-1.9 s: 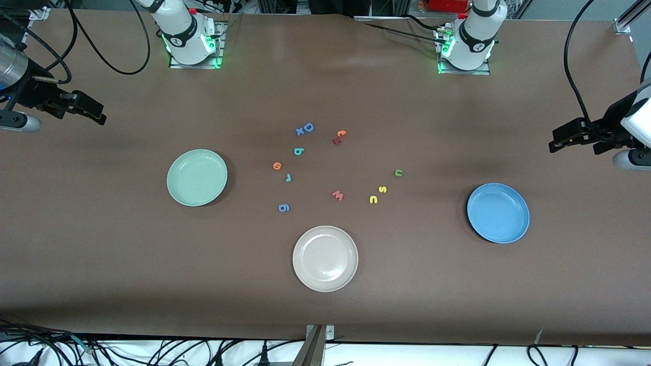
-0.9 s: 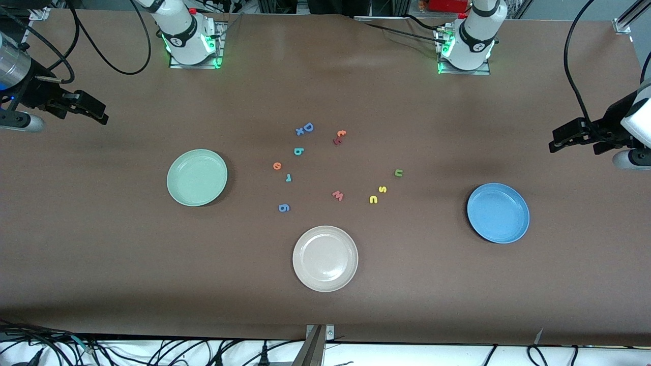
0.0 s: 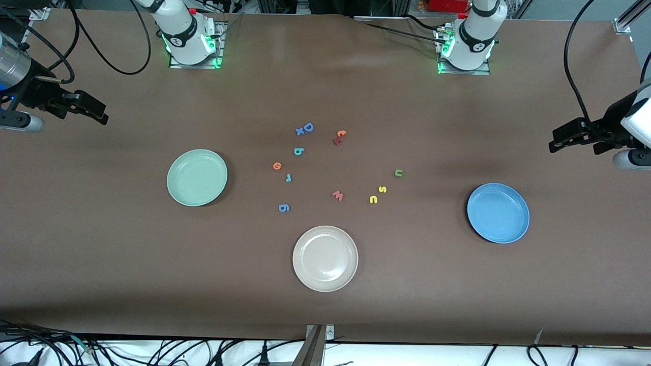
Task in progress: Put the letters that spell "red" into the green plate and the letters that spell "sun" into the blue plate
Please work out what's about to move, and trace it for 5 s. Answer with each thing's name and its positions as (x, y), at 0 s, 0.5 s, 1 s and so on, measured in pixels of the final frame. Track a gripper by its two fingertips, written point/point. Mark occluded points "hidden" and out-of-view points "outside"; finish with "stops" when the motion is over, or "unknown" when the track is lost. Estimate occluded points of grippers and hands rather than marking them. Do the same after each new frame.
robot's left gripper: (551, 148)/(593, 150) (551, 148)/(593, 150) (551, 148)/(592, 150) (546, 147)/(587, 149) (549, 153)/(590, 154) (547, 159)/(587, 159) (548, 159)/(589, 160) (527, 163)/(565, 165) (477, 171)/(510, 174) (428, 177)/(457, 178) (407, 177)/(434, 178)
robot's right gripper: (68, 116)/(105, 121) (68, 116)/(106, 121) (95, 118)/(134, 119) (179, 140)/(213, 142) (239, 141)/(267, 153) (271, 140)/(293, 156) (285, 145)/(305, 162) (291, 145)/(307, 160) (292, 145)/(306, 157) (292, 148)/(304, 159) (296, 151)/(301, 157)

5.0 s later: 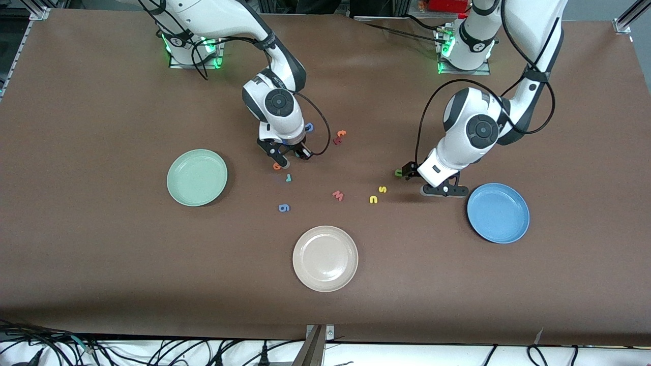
robot's left gripper: (407, 177)/(434, 178) (390, 174)/(415, 174) (393, 175)/(413, 176) (395, 173)/(412, 174) (393, 170)/(410, 171) (393, 170)/(409, 171) (395, 171)/(407, 171) (396, 171)/(404, 171) (403, 177)/(412, 178) (456, 192)/(465, 194) (477, 196)/(485, 199)
robot's right gripper: (296, 151)/(301, 157) (279, 158)/(285, 163) (250, 161)/(257, 166) (221, 167)/(229, 171) (197, 170)/(205, 174) (200, 170)/(209, 173) (191, 168)/(215, 178) (191, 169)/(217, 179) (218, 167)/(243, 180) (250, 167)/(273, 180) (269, 174)/(291, 185)

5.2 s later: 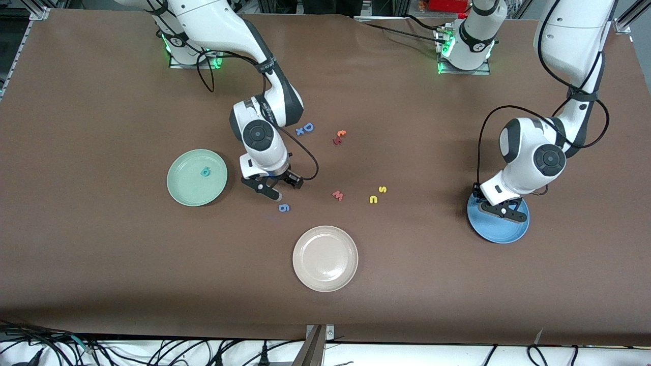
robot's left gripper: (478, 200)/(487, 202) (485, 208)/(495, 211) (472, 208)/(495, 215) (418, 198)/(441, 201) (395, 194)/(417, 193) (378, 191)/(399, 190) (375, 189)/(396, 188) (377, 191)/(391, 190) (380, 191)/(388, 191) (406, 203)/(414, 204) (474, 213)/(482, 217)
robot's right gripper: (274, 176)/(293, 186) (283, 176)/(296, 182) (282, 176)/(294, 181) (283, 176)/(291, 179) (284, 176)/(290, 179) (285, 177)/(289, 178) (270, 176)/(274, 177) (223, 175)/(227, 176) (188, 172)/(192, 172) (183, 172)/(188, 172) (182, 170)/(201, 172)

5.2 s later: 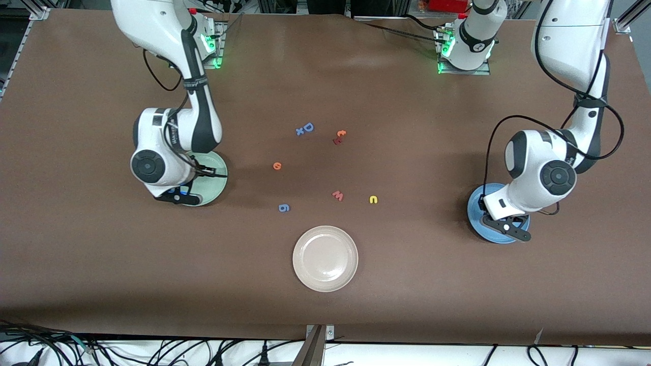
robot's left gripper: (485, 213)/(493, 217) (489, 215)/(498, 218) (462, 211)/(486, 220) (392, 194)/(419, 196) (370, 195)/(396, 196) (367, 198)/(392, 198) (363, 198)/(387, 198) (368, 200)/(377, 200) (376, 204)/(383, 205) (445, 224)/(453, 226) (491, 226)/(498, 230)
robot's right gripper: (189, 169)/(208, 172) (232, 162)/(249, 168) (264, 161)/(279, 168) (268, 163)/(282, 170) (270, 163)/(282, 170) (274, 165)/(280, 169) (256, 167)/(263, 171) (227, 168)/(235, 171) (198, 176)/(206, 178) (191, 181)/(199, 182) (189, 182)/(199, 183)

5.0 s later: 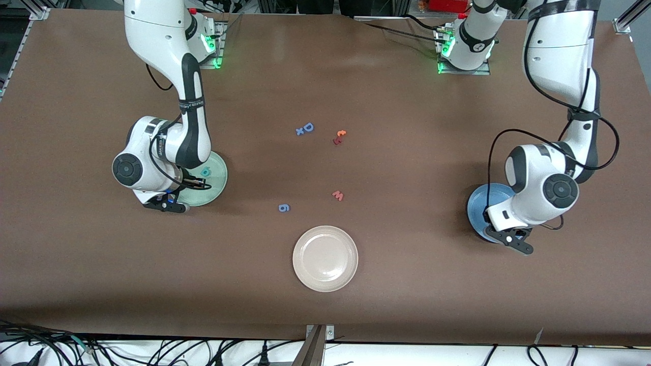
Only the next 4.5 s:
robot's left gripper: (491, 226)/(498, 230) (488, 220)/(506, 229) (504, 206)/(537, 220) (544, 188)/(586, 203) (533, 170)/(575, 176) (543, 164)/(583, 167) (542, 148)/(582, 151) (529, 137)/(569, 141) (542, 143)/(581, 144) (546, 144)/(585, 145)
robot's right gripper: (189, 181)/(199, 183) (182, 181)/(208, 185) (161, 164)/(191, 167) (142, 132)/(179, 133) (142, 134)/(177, 134) (129, 142)/(165, 138) (85, 118)/(123, 118) (59, 112)/(98, 113) (57, 118)/(96, 119) (54, 116)/(93, 117)

